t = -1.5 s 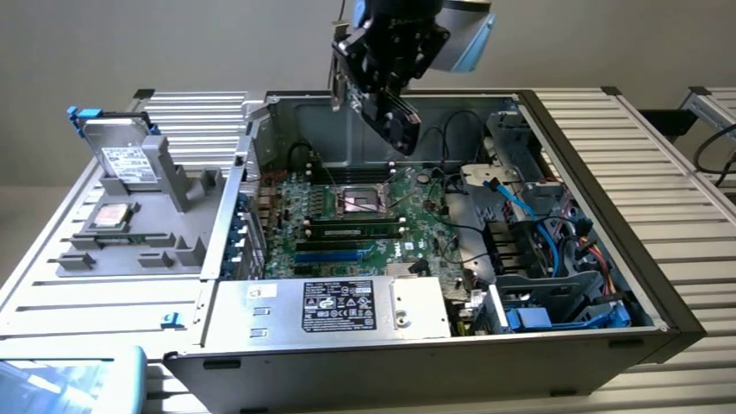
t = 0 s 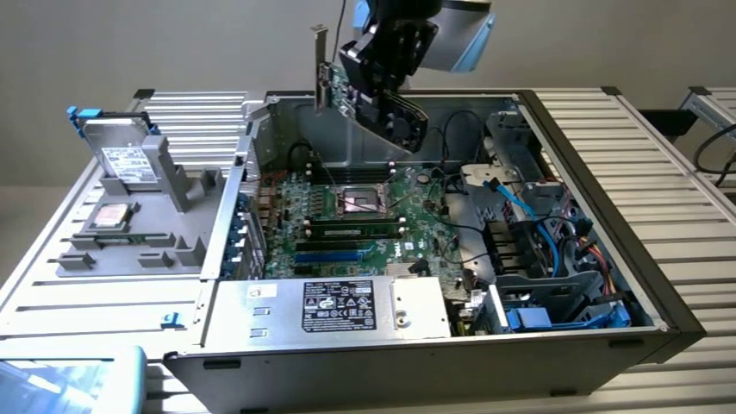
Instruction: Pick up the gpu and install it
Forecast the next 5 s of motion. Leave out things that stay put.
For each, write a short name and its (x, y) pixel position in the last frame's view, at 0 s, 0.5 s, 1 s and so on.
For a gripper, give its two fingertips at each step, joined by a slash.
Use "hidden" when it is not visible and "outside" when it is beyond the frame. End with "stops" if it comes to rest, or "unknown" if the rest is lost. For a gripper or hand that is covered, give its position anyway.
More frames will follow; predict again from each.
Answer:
graphics card with black cooler: (369, 108) (368, 108) (367, 109) (366, 110) (366, 111) (366, 113) (366, 115) (367, 118) (369, 120) stops
gripper: (381, 109)/(371, 115) (380, 110)/(371, 116) (379, 110)/(371, 117) (378, 110)/(372, 118) (377, 111)/(372, 119) (376, 112)/(373, 120) (376, 113)/(374, 122) (377, 116)/(376, 124) (380, 118)/(381, 127) (382, 121)/(384, 130) (381, 124)/(383, 133)

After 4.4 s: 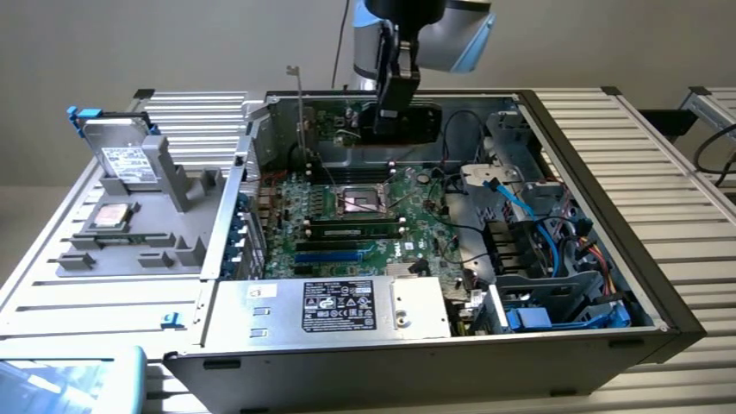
graphics card with black cooler: (371, 122) (369, 125) (362, 128) (353, 134) (352, 140) (351, 148) (348, 156) (346, 165) (344, 174) (342, 182) (340, 189)
gripper: (382, 120)/(383, 129) (382, 124)/(384, 132) (373, 127)/(375, 136) (365, 133)/(366, 142) (364, 140)/(365, 148) (363, 148)/(364, 157) (362, 156)/(363, 165) (355, 163)/(355, 172) (354, 172)/(355, 182) (353, 181)/(354, 191) (351, 188)/(351, 198)

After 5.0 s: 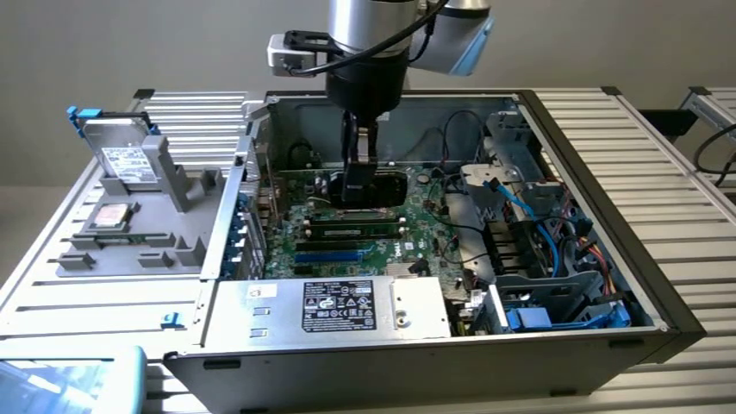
graphics card with black cooler: (340, 189) (337, 197) (335, 204) (334, 210) (333, 217) (333, 223) (331, 227) (329, 231) (324, 232) stops
gripper: (351, 188)/(351, 198) (347, 194)/(348, 204) (345, 200)/(345, 210) (345, 207)/(345, 217) (345, 213)/(345, 224) (345, 220)/(345, 230) (343, 224)/(343, 235) (340, 228)/(341, 239) stops

